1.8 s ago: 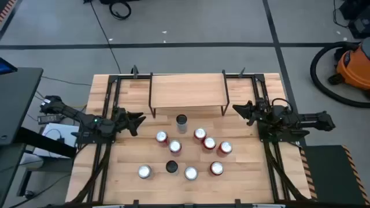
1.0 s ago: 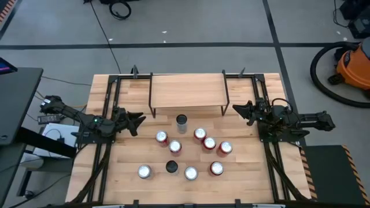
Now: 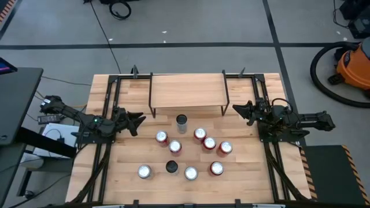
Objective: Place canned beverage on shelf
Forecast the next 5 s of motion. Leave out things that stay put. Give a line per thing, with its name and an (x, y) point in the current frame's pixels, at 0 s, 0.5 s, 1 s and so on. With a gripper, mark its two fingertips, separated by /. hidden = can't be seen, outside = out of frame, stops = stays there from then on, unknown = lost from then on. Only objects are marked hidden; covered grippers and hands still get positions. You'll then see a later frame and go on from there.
robot's left gripper: (144, 114)/(146, 118) (144, 112)/(145, 113) (141, 103)/(141, 103) (144, 92)/(146, 93) (164, 96)/(168, 98) (170, 108)/(174, 112) (149, 154)/(151, 160) (139, 171)/(142, 182) (143, 166)/(145, 180) (142, 164)/(146, 176) (149, 161)/(153, 169)
robot's right gripper: (233, 106)/(233, 105) (233, 106)/(233, 105) (233, 106)/(233, 105) (237, 97)/(237, 97) (244, 93)/(243, 93) (246, 95)/(246, 94) (231, 103)/(231, 103) (219, 113)/(219, 111) (213, 118)/(213, 106) (212, 119)/(212, 108) (212, 122)/(213, 112)

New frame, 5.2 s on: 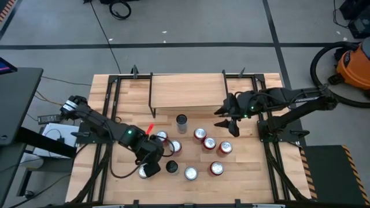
silver beverage can: (146, 173) hidden hidden hidden hidden hidden hidden (147, 138) (156, 114) (167, 91) (166, 83)
robot's left gripper: (149, 159)/(153, 167) (146, 154)/(149, 165) (148, 162)/(150, 178) (150, 164)/(149, 179) (147, 165)/(147, 180) (148, 163)/(149, 176) (149, 157)/(154, 167) (143, 143)/(151, 152) (150, 104)/(160, 108) (163, 81)/(173, 86) (163, 77)/(173, 83)
robot's right gripper: (214, 125)/(214, 115) (215, 123)/(216, 112) (215, 123)/(216, 112) (215, 123)/(216, 113) (215, 124)/(216, 113) (215, 123)/(216, 113) (215, 121)/(216, 111) (216, 119)/(218, 109) (216, 119)/(217, 109) (217, 117)/(218, 107) (216, 111)/(218, 101)

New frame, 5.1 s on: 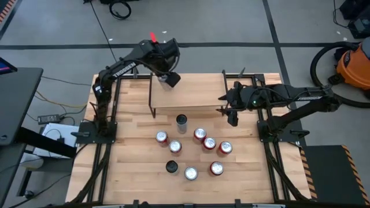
silver beverage can: (165, 82) (165, 82) (165, 83) (164, 81) (161, 78) stops
robot's left gripper: (162, 74)/(171, 81) (162, 74)/(171, 81) (161, 73)/(171, 81) (157, 70)/(168, 79) (154, 67)/(165, 76) (155, 66)/(165, 75) (154, 60)/(166, 68) (155, 60)/(164, 70) (157, 66)/(166, 74) stops

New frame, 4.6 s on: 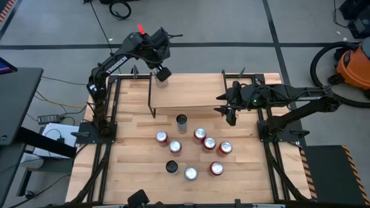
robot's left gripper: (158, 66)/(165, 76) (158, 65)/(164, 75) (161, 65)/(164, 74) (161, 65)/(165, 74) (163, 60)/(168, 70) (175, 88)/(180, 97) (181, 113)/(186, 124) (176, 137)/(184, 148) (166, 161)/(169, 177) (160, 168)/(161, 186) (161, 166)/(163, 183)
robot's right gripper: (214, 109)/(216, 99) (214, 109)/(216, 99) (214, 110)/(216, 100) (214, 110)/(216, 100) (214, 110)/(216, 100) (214, 110)/(216, 100) (218, 119)/(218, 109) (218, 149)/(214, 138) (198, 171)/(198, 159) (188, 183)/(190, 170) (188, 180)/(191, 164)

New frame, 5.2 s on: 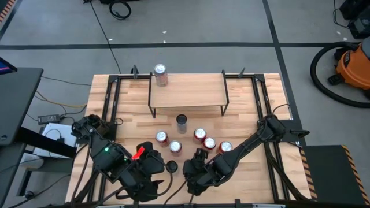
silver beverage can: hidden hidden hidden hidden (201, 160) (205, 146) (203, 124) (196, 103) (196, 95) stops
robot's left gripper: (161, 163)/(163, 180) (157, 160)/(159, 176) (157, 159)/(159, 176) (157, 159)/(158, 176) (168, 160)/(169, 177) (186, 134)/(189, 148) (186, 100)/(192, 112) (174, 82)/(176, 92) (175, 78)/(176, 86) (166, 74)/(167, 81) (161, 73)/(163, 80)
robot's right gripper: (186, 178)/(190, 163) (187, 178)/(192, 164) (190, 178)/(195, 165) (188, 177)/(191, 164) (195, 174)/(195, 159) (210, 153)/(208, 138) (205, 128)/(203, 114) (195, 108)/(195, 96) (194, 100)/(195, 89) (196, 101)/(196, 89) (192, 97)/(194, 83)

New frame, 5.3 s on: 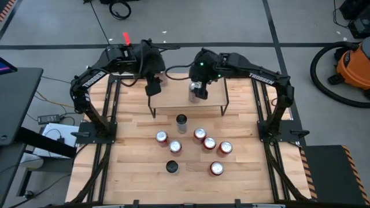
silver beverage can: (195, 92) (195, 92) (195, 92) (195, 92) (195, 92) (192, 93) (189, 94) (186, 94) (184, 93) (180, 92) (179, 91)
robot's left gripper: (160, 74)/(162, 81) (167, 79)/(168, 86) (174, 79)/(177, 85) (178, 80)/(181, 86) (183, 82)/(187, 87) (184, 85)/(187, 91) (176, 88)/(180, 94) (164, 82)/(168, 88) (154, 80)/(159, 86) (150, 81)/(155, 87) (151, 81)/(156, 87)
robot's right gripper: (191, 91)/(194, 76) (205, 85)/(209, 72) (204, 90)/(209, 79) (207, 88)/(213, 77) (204, 92)/(210, 82) (201, 92)/(207, 82) (194, 92)/(200, 82) (196, 96)/(201, 85) (190, 97)/(195, 86) (184, 98)/(187, 90) (182, 95)/(184, 90)

